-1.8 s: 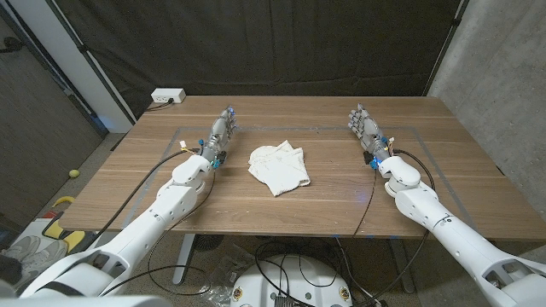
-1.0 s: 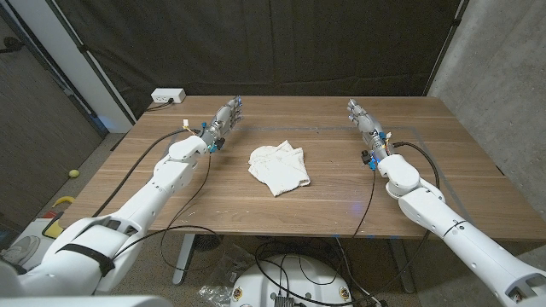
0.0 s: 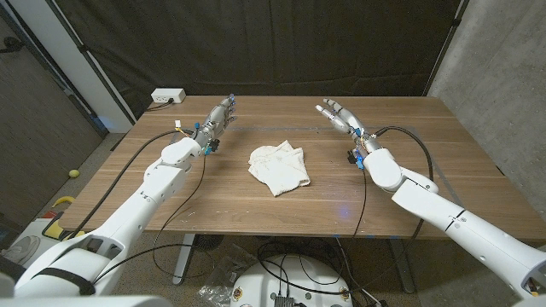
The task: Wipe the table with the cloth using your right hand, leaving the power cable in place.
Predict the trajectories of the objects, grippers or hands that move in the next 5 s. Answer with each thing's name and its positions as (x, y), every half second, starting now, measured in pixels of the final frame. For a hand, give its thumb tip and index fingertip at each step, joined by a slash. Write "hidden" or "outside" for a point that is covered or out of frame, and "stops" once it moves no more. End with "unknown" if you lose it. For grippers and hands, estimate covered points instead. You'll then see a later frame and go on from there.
white cloth: (279, 167) (279, 167) (279, 167) (279, 167) (279, 167) (279, 167) (280, 168) (282, 168) (284, 169) (293, 162) (304, 154)
right hand: (317, 107)/(324, 100) (299, 113)/(307, 100) (285, 123)/(291, 106) (273, 135)/(279, 115) (267, 149)/(271, 127) (261, 163)/(264, 140) (265, 166)/(266, 146) (271, 166)/(269, 150) (277, 166)/(273, 154) (288, 158)/(285, 147) (301, 147)/(300, 136)

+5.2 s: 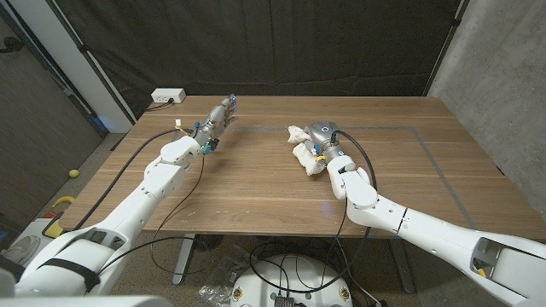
white cloth: (309, 150) (330, 141) (350, 140) (363, 147) (367, 157) (361, 162) (355, 167) (350, 171) (346, 176) (347, 170) (351, 161)
right hand: (306, 142)/(305, 131) (332, 135)/(333, 124) (352, 136)/(354, 124) (364, 142)/(368, 130) (369, 153)/(373, 141) (362, 158)/(366, 147) (357, 163)/(360, 151) (352, 167)/(354, 155) (347, 171)/(348, 158) (349, 165)/(351, 153) (352, 158)/(355, 146)

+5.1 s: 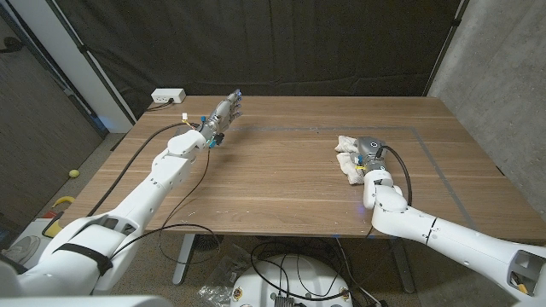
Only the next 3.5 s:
white cloth: (352, 159) (355, 170) (359, 180) (358, 171) (348, 149) (328, 146) (305, 155) (291, 156)
right hand: (353, 156)/(356, 144) (357, 166)/(361, 154) (362, 177)/(366, 164) (362, 165)/(367, 152) (353, 146)/(358, 131) (332, 137)/(336, 121) (307, 127)/(317, 112) (301, 126)/(313, 112)

